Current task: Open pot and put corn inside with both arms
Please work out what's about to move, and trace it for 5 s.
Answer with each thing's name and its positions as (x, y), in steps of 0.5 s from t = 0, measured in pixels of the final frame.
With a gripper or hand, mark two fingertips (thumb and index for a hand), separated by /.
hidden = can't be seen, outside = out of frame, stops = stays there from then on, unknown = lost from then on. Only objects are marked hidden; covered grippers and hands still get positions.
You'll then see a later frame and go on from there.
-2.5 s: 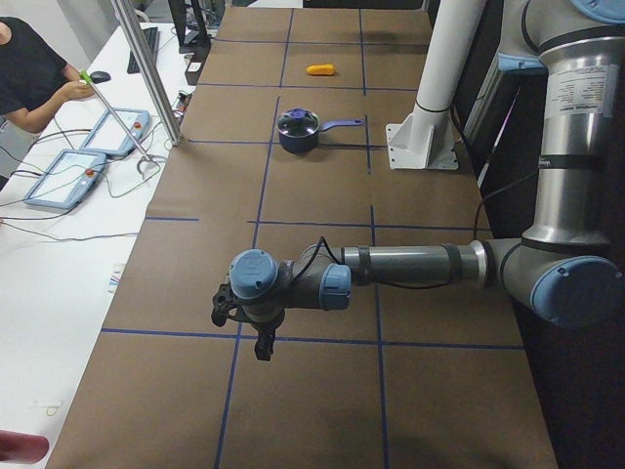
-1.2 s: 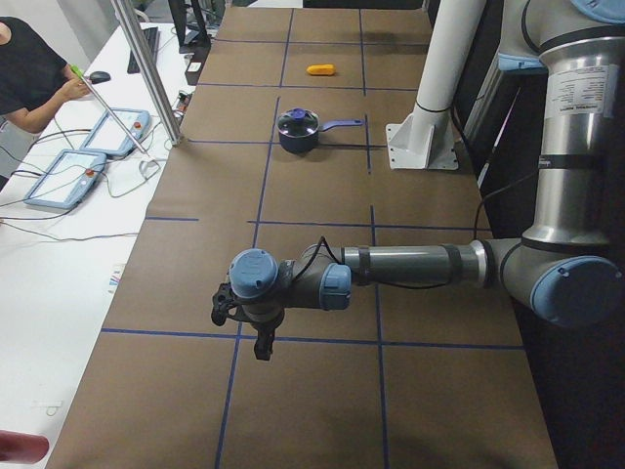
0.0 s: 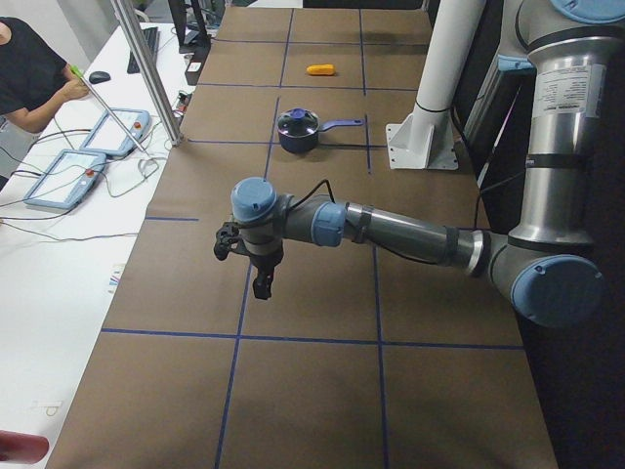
robot's left gripper: (267, 297)/(276, 266) (283, 222)/(290, 195) (298, 168)/(303, 147) (304, 139)/(308, 121) (292, 113)/(295, 98) (286, 109)/(290, 94) (287, 114)/(291, 99) (290, 117)/(294, 102) (294, 120)/(297, 105) stops

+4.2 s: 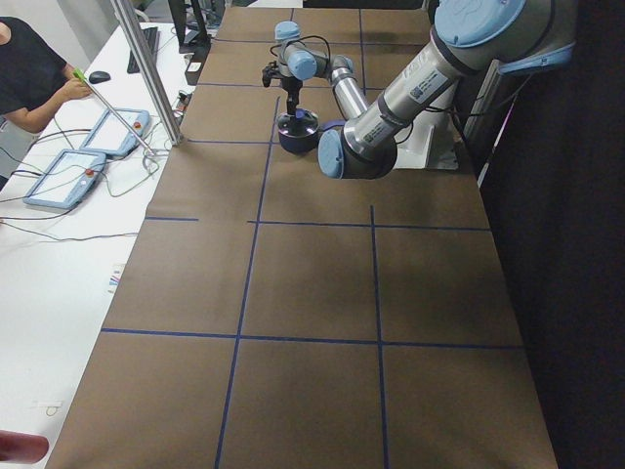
glass lid with blue knob: (298, 121) (298, 121) (298, 121) (297, 118) (296, 116) (298, 123) (301, 139) (305, 154) (306, 167) (307, 179) (308, 191)
robot's left gripper: (294, 120)/(297, 106) (295, 123)/(298, 108) (296, 124)/(299, 109) (297, 122)/(299, 110) (297, 115)/(298, 104) (295, 119)/(297, 108) (299, 139)/(302, 128) (304, 154)/(307, 142) (301, 177)/(305, 165) (303, 187)/(306, 175) (306, 190)/(310, 178)

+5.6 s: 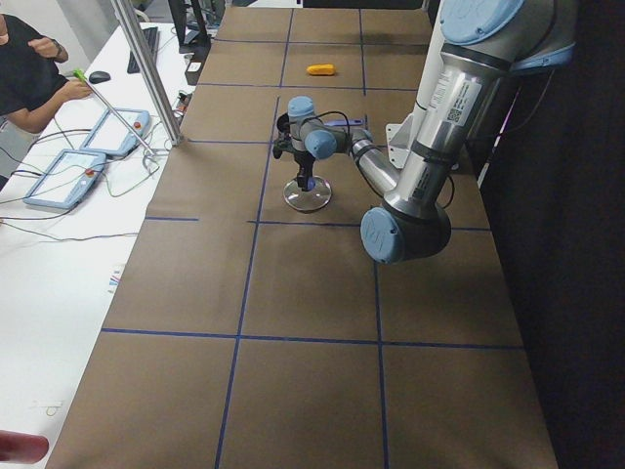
yellow corn cob: (320, 69) (320, 69) (320, 69) (320, 69) (320, 69) (320, 69) (320, 69) (319, 67) (314, 72) (304, 84) (295, 97)
hand on the right: (34, 41)/(28, 44) (7, 19)/(4, 14) (4, 17)/(1, 11) (3, 17)/(0, 12) (3, 17)/(0, 12) (3, 16)/(0, 11) (3, 15)/(0, 10) (3, 17)/(0, 12) (5, 19)/(1, 14) (8, 21)/(4, 17) (12, 22)/(6, 20)
robot's left gripper: (305, 191)/(310, 177) (303, 188)/(309, 171) (301, 183)/(306, 166) (301, 176)/(306, 158) (300, 167)/(305, 149) (298, 163)/(303, 144) (298, 160)/(303, 142) (297, 159)/(302, 140) (292, 169)/(298, 150) (281, 202)/(289, 182) (277, 234)/(285, 211)
robot's right gripper: (300, 4)/outside (298, 6)/outside (299, 21)/(300, 14) (303, 49)/(305, 42) (314, 63)/(315, 54) (322, 71)/(322, 62) (325, 75)/(325, 66) (324, 73)/(324, 69) (316, 67)/(316, 63) (303, 74)/(304, 69) (297, 102)/(299, 97)

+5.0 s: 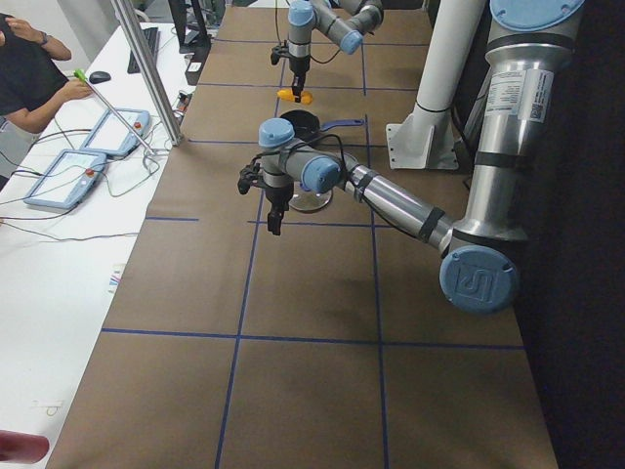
yellow corn cob: (295, 97) (296, 108) (297, 118) (299, 129) stops
hand on the right: (12, 22)/(6, 20) (33, 39)/(30, 39) (55, 56)/(55, 59) (76, 73)/(80, 79) stops
robot's left gripper: (277, 234)/(285, 211) (268, 253)/(277, 230) (259, 275)/(271, 250) (258, 298)/(272, 271) (257, 326)/(270, 295) (258, 342)/(270, 308) (266, 351)/(277, 315) (268, 356)/(278, 320) (265, 351)/(275, 315) (264, 349)/(274, 313) (262, 347)/(272, 311)
robot's right gripper: (297, 102)/(299, 97) (299, 117)/(302, 111) (299, 119)/(302, 110) (297, 118)/(302, 105) (290, 95)/(294, 84) (283, 63)/(284, 52) (286, 38)/(286, 29) (292, 23)/(292, 15) (302, 10)/(301, 4) (311, 5)/outside (312, 4)/outside

